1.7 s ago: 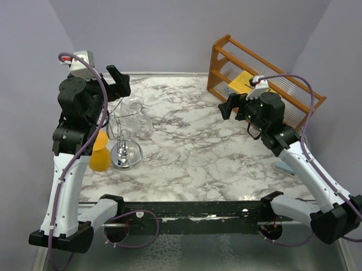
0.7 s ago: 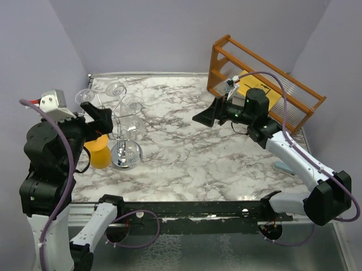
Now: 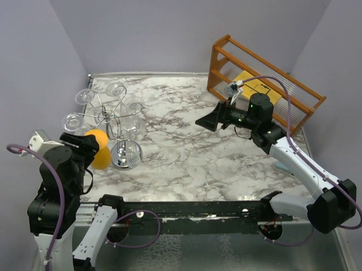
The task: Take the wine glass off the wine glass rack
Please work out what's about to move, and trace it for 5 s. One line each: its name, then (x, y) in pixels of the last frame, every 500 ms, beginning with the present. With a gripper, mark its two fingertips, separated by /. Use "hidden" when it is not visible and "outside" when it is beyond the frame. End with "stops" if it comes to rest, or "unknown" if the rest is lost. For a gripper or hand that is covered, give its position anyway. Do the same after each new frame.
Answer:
yellow plastic wine glass: (99, 151) (98, 152) (97, 154) (96, 155) (97, 154) (94, 156) (89, 158) (88, 158) (87, 156) (89, 150) (96, 148)
robot's left gripper: (85, 145)/(93, 135) (87, 146)/(91, 137) (87, 146)/(91, 138) (86, 145)/(89, 140) (85, 146)/(88, 140) (83, 147)/(85, 144) (82, 144)/(83, 143) (82, 141)/(82, 141) (79, 140)/(79, 139) (79, 133)/(79, 133) (90, 131)/(90, 130)

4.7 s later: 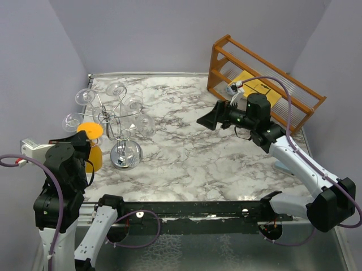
yellow plastic wine glass: (91, 148) (100, 147) (100, 150) (102, 159) (123, 150) (136, 137) (138, 134) (145, 136) (159, 131) (197, 105) (217, 126)
robot's left gripper: (83, 132)/(83, 131) (93, 131)/(93, 130) (93, 135)/(93, 134) (93, 148)/(93, 148) (108, 150)/(108, 150) (119, 130)/(119, 129) (117, 133)/(116, 133) (120, 132)/(119, 132) (119, 136)/(112, 131) (84, 139)/(85, 139) (81, 136)/(90, 133)
robot's right gripper: (198, 120)/(209, 117) (198, 121)/(210, 117) (199, 120)/(210, 117) (197, 128)/(205, 127) (176, 154)/(178, 153) (165, 155)/(154, 151) (166, 150)/(154, 143) (165, 146)/(160, 145) (170, 144)/(169, 143) (194, 115)/(195, 115) (209, 125)/(211, 125)

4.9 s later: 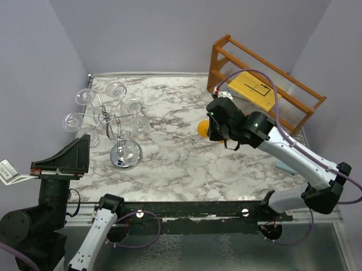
yellow plastic wine glass: (215, 129) (228, 116) (229, 115) (225, 117) stops
robot's left gripper: (81, 137)/(89, 133) (80, 138)/(90, 134) (76, 140)/(87, 135) (76, 141)/(87, 137) (75, 140)/(84, 135) (92, 134)/(105, 125) (107, 130)/(121, 122) (114, 123)/(128, 118) (117, 126)/(129, 122) (120, 128)/(131, 125) (120, 128)/(130, 126)
robot's right gripper: (209, 133)/(211, 133) (221, 116)/(222, 116) (222, 116)/(224, 116) (219, 119)/(223, 118) (210, 116)/(224, 112) (207, 125)/(221, 118) (210, 126)/(224, 117) stops

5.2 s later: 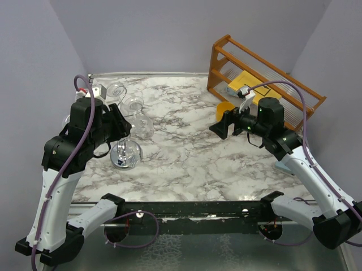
clear ribbed wine glass: (128, 151) (124, 152) (119, 153) (114, 150) (114, 149) (114, 149) (112, 147) (116, 144) (125, 142) (141, 140) (157, 130)
robot's left gripper: (122, 128)/(131, 126) (124, 129)/(130, 127) (123, 129)/(126, 128) (126, 127)/(126, 126) (124, 127)/(124, 127) (122, 128)/(122, 128) (115, 127)/(116, 127) (123, 119)/(123, 119) (131, 118)/(132, 118) (144, 124)/(144, 124) (145, 117)/(145, 117)
robot's right gripper: (210, 127)/(225, 118) (210, 127)/(225, 118) (210, 127)/(224, 118) (210, 127)/(224, 119) (210, 127)/(224, 119) (210, 127)/(224, 118) (210, 127)/(225, 118) (210, 127)/(225, 118) (210, 127)/(224, 119) (203, 133)/(212, 127) (197, 137)/(198, 135)

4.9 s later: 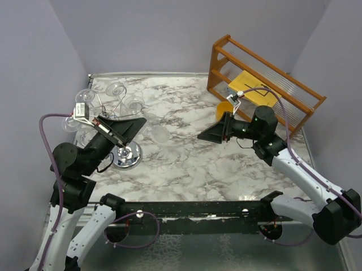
clear ribbed wine glass: (155, 132) (164, 124) (167, 128) (171, 127) (172, 126) (175, 121) (188, 110) hidden hidden (237, 122) (236, 122)
robot's left gripper: (146, 118)/(146, 118) (140, 115)/(140, 115) (138, 121)/(138, 121) (131, 122)/(131, 122) (129, 121)/(129, 121) (140, 125)/(122, 127) (131, 125)/(123, 127) (113, 123)/(116, 125) (99, 128)/(106, 131) (88, 132)/(96, 135) (85, 133)/(93, 136)
robot's right gripper: (198, 136)/(201, 134) (190, 140)/(185, 135) (193, 134)/(184, 129) (197, 132)/(192, 129) (195, 128)/(195, 128) (199, 127)/(198, 126) (212, 117)/(212, 116) (214, 135)/(215, 135) (231, 131)/(232, 131) (233, 125)/(234, 125) (232, 124)/(233, 124)

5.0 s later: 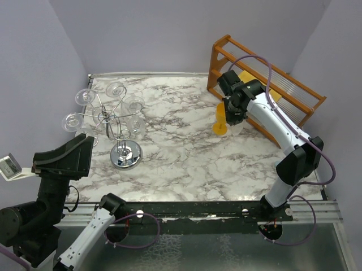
robot's left gripper: (85, 133)/(93, 136) (85, 132)/(93, 135) (87, 133)/(95, 135) (108, 123)/(122, 116) (115, 112)/(134, 103) (122, 109)/(140, 99) (121, 111)/(136, 100) (123, 107)/(137, 97) (126, 104)/(136, 97) (128, 102)/(132, 99) (129, 99)/(131, 97)
robot's right gripper: (232, 124)/(233, 124) (229, 123)/(235, 123) (225, 118)/(240, 117) (220, 121)/(238, 117) (213, 121)/(230, 116) (215, 124)/(232, 117) (217, 123)/(234, 116) (217, 123)/(235, 116) (219, 123)/(237, 116) stops

